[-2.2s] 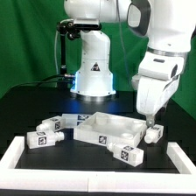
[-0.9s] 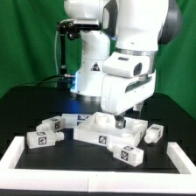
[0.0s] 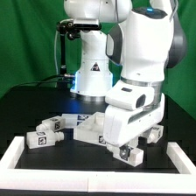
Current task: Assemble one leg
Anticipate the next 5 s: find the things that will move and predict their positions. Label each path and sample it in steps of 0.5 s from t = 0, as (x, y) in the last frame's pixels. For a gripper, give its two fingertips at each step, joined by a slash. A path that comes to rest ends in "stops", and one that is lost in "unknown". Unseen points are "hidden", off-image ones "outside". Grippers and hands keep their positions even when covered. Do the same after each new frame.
white table leg with tags: (126, 154) (126, 154) (125, 154) (118, 132) (105, 115) (96, 107) (86, 97) (80, 103) (75, 109) (73, 113) (72, 116)
gripper: (125, 155)/(140, 145) (124, 163)/(139, 153) (128, 160)/(135, 156) (122, 140)/(129, 136) (110, 121)/(117, 118) (97, 112)/(105, 110) (84, 99)/(93, 98) (79, 103)/(88, 102) (74, 114)/(83, 113) (69, 117)/(77, 116) (69, 121)/(77, 120)

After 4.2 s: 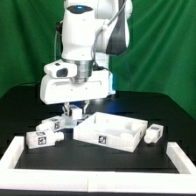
white table leg with tags: (73, 111) (73, 114) (72, 117) stops
gripper: (70, 115)/(79, 114) (68, 120)/(77, 119) (69, 121)/(78, 120) (66, 117)/(86, 113) (83, 101)/(107, 101) (87, 103)/(112, 104) (126, 112)/(151, 117) (130, 118)/(155, 123) (155, 122)/(180, 129) (156, 123)/(180, 130) (150, 125)/(173, 131)

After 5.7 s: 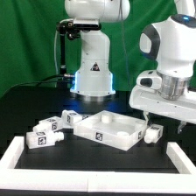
white table leg with tags: (154, 134) (154, 134) (154, 134) (154, 134) (154, 134) (154, 134) (154, 134) (155, 134) (158, 134) (162, 134) (171, 128)
gripper: (152, 126)/(175, 132) (149, 125)/(172, 131) (150, 122)/(174, 127) (152, 123)/(177, 129) (152, 127)/(176, 132) (152, 127)/(176, 132) (150, 127)/(174, 132) (150, 129)/(173, 134) (153, 131)/(172, 135) (158, 132)/(168, 134) (168, 123)/(178, 125)

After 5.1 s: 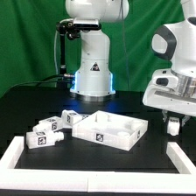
gripper: (169, 123)/(179, 125) (167, 125)/(176, 127) (165, 125)/(178, 127) (155, 116)/(178, 120) (138, 108)/(161, 109) (138, 111)/(160, 111) (126, 114)/(143, 110) (127, 117)/(141, 113) (126, 126)/(134, 121) (126, 127)/(135, 121) (131, 125)/(132, 124)

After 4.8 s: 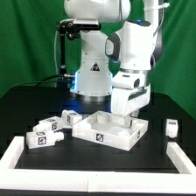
white square tabletop: (110, 130) (117, 131) (119, 136) (124, 143) (129, 151) (133, 157) (138, 157) (142, 157) stops
gripper: (128, 126)/(134, 123) (135, 124)/(135, 124) (131, 127)/(131, 126) (124, 134)/(124, 133) (130, 143)/(130, 142) (138, 146)/(137, 145) (140, 146)/(139, 145) (145, 146)/(145, 145) (145, 148)/(143, 143) (142, 124)/(142, 114) (138, 118)/(140, 109)

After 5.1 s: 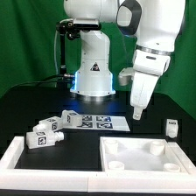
gripper: (137, 118)/(140, 109) (118, 107)/(128, 101) (107, 110)/(119, 103) (84, 105)/(100, 98) (77, 106)/(96, 101) (70, 106)/(89, 101) (61, 116)/(81, 110) (64, 114)/(84, 109) (64, 115)/(83, 109) (61, 113)/(81, 109) (62, 113)/(81, 110)

